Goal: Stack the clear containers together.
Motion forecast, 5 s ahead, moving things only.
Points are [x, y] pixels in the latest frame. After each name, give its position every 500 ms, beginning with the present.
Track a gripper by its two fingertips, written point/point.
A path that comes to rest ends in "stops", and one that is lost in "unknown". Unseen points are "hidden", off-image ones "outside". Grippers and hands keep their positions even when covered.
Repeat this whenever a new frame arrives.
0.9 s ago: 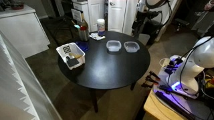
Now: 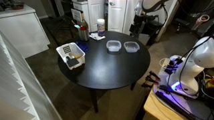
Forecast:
clear plastic container: [132, 47] [132, 47] [132, 47] [132, 47] [134, 46] [133, 44] [131, 39] [128, 36] [124, 37] [121, 39] [118, 40]
gripper: [136, 33]/[131, 36] [132, 43]/[127, 46] [130, 47]/[126, 51] [131, 47]/[127, 50] [130, 48]/[129, 50] [131, 47]/[130, 48] [129, 40]/[129, 40] [125, 35]/[125, 35] [118, 32]/[118, 33] [116, 36]/[115, 37] [115, 40]/[115, 40]

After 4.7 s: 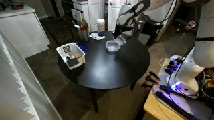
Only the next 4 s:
clear plastic container: [119, 40] [117, 39] [114, 38] [112, 38] [112, 41] [114, 43] [115, 44] stops
gripper: [116, 39]/[115, 39] [114, 39]/[114, 39] [111, 36]/[110, 36] [108, 37]/[107, 37] [110, 41]/[110, 41] [111, 43]/[111, 43] [112, 43]/[111, 44] [114, 42]/[110, 44] [115, 41]/[110, 43]

